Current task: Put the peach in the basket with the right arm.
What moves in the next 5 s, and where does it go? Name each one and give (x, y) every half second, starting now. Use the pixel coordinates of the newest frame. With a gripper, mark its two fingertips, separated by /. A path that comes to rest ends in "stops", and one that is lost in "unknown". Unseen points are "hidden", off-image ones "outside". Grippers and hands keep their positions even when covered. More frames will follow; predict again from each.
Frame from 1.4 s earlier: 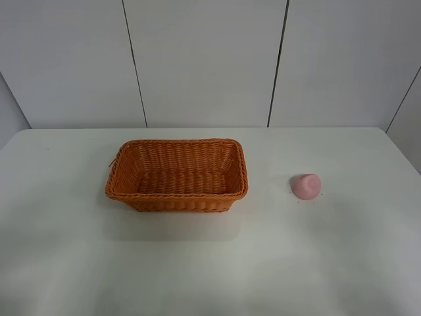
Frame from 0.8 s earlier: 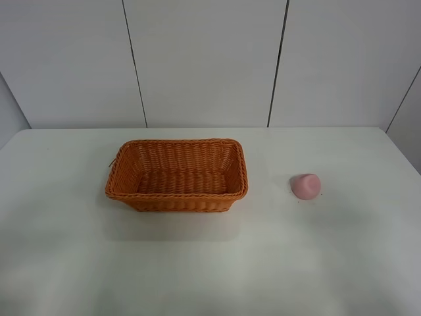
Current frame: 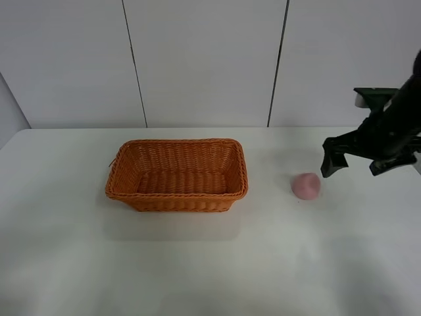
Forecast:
pink peach: (307, 186) (307, 186) (307, 186) (308, 180) (316, 151) (316, 121) (280, 109) (209, 126) (189, 156) (183, 174) (182, 177)
black robot gripper: (324, 176)/(374, 174) (311, 182)/(356, 180) (298, 188)/(339, 185) (291, 187)/(325, 183) (307, 156)/(323, 152) (312, 125)/(317, 121) (275, 112)/(281, 108) (204, 128)/(210, 124) (180, 160)/(196, 154) (166, 168)/(200, 155) (155, 122)/(195, 108)

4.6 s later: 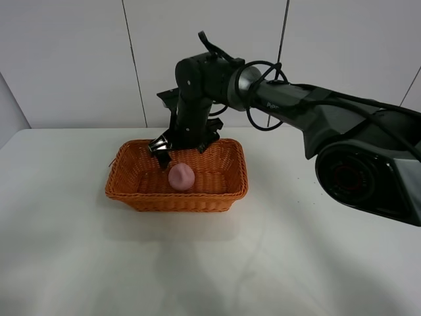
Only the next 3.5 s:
black robot gripper: (164, 168)/(201, 153) (168, 119)/(209, 106) (236, 99)/(275, 94) (274, 97)/(315, 93) (303, 99)/(347, 96) (346, 136)/(400, 130) (399, 229)/(420, 225) outside

